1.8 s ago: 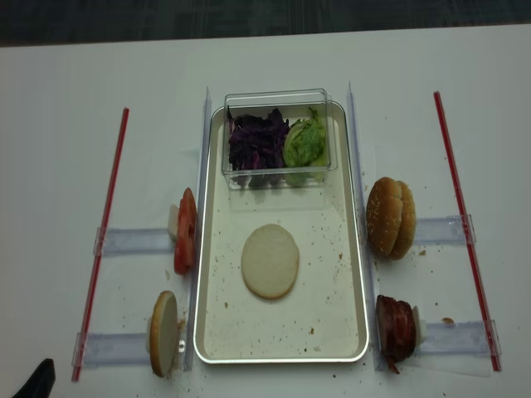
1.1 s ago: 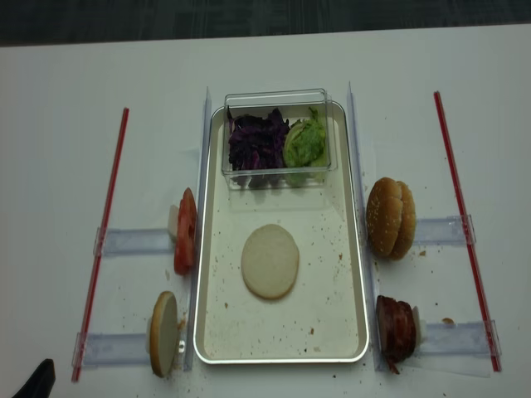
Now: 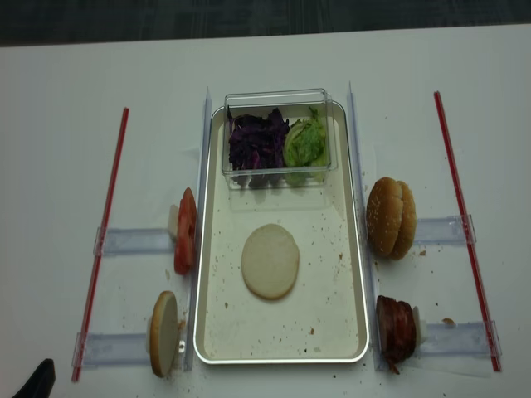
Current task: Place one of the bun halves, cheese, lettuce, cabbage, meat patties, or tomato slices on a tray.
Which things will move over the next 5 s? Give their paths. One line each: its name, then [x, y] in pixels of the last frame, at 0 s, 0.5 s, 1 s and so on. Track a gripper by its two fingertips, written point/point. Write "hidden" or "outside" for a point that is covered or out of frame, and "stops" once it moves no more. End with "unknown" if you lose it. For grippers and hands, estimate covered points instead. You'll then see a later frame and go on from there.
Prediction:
right gripper: outside outside outside [447, 120]/[484, 114] [438, 122]/[473, 115] [434, 121]/[468, 114] [425, 115]/[460, 110] [382, 100]/[414, 93] [334, 111]/[364, 101] [301, 134]/[330, 122] [294, 148]/[322, 135]

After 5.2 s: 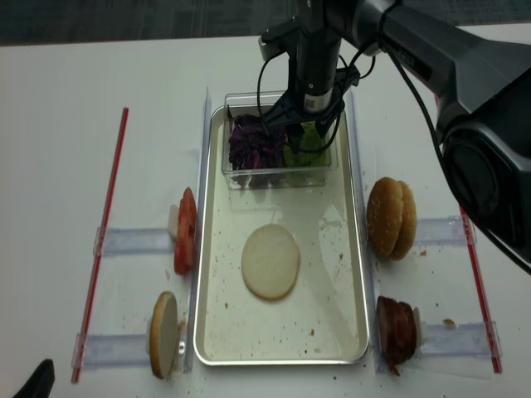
green lettuce leaf: [309, 141] [309, 141] [309, 141] [309, 142] [309, 144] [308, 142] [306, 136] [304, 124] [302, 112] [300, 100] [299, 101]
right gripper: [295, 152]/[323, 138] [295, 161]/[321, 146] [295, 161]/[321, 147] [296, 161]/[319, 149] [298, 161]/[318, 152] [300, 156]/[313, 150] [301, 143]/[306, 141] [298, 124]/[303, 122] [295, 106]/[300, 103] [293, 92]/[298, 90] [291, 94]/[296, 92]

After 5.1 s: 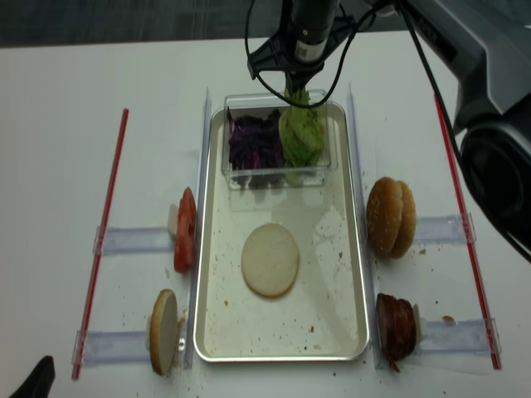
green lettuce leaf: [299, 101] [289, 142] [279, 183] [277, 215] [275, 248] [274, 258] [273, 261] [272, 264] [273, 266] [270, 265] [268, 264]
right gripper: [290, 95]/[295, 93] [282, 136]/[287, 133] [273, 177]/[278, 174] [270, 209]/[275, 207] [266, 242]/[271, 239] [265, 251]/[270, 249] [264, 253]/[269, 251] [264, 256]/[269, 253] [265, 258]/[271, 255] [259, 257]/[278, 245] [254, 259]/[285, 236]

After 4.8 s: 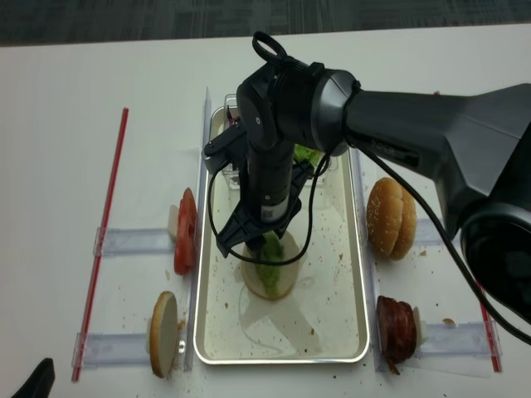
right gripper: [256, 255]/[281, 240] [252, 263]/[288, 231] [250, 260]/[292, 220] [251, 244]/[293, 203] [251, 228]/[294, 186] [277, 195]/[321, 160] [316, 159]/[364, 133] [358, 127]/[409, 110] [396, 112]/[450, 100] [425, 106]/[479, 96] [434, 95]/[490, 85]

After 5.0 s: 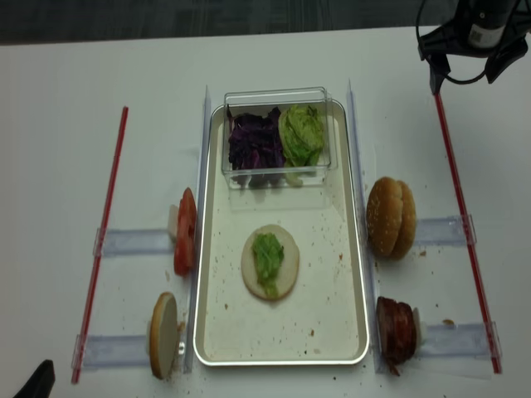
right gripper: [435, 95]/[490, 84] [449, 102]/[509, 89] outside outside outside outside outside outside outside outside outside

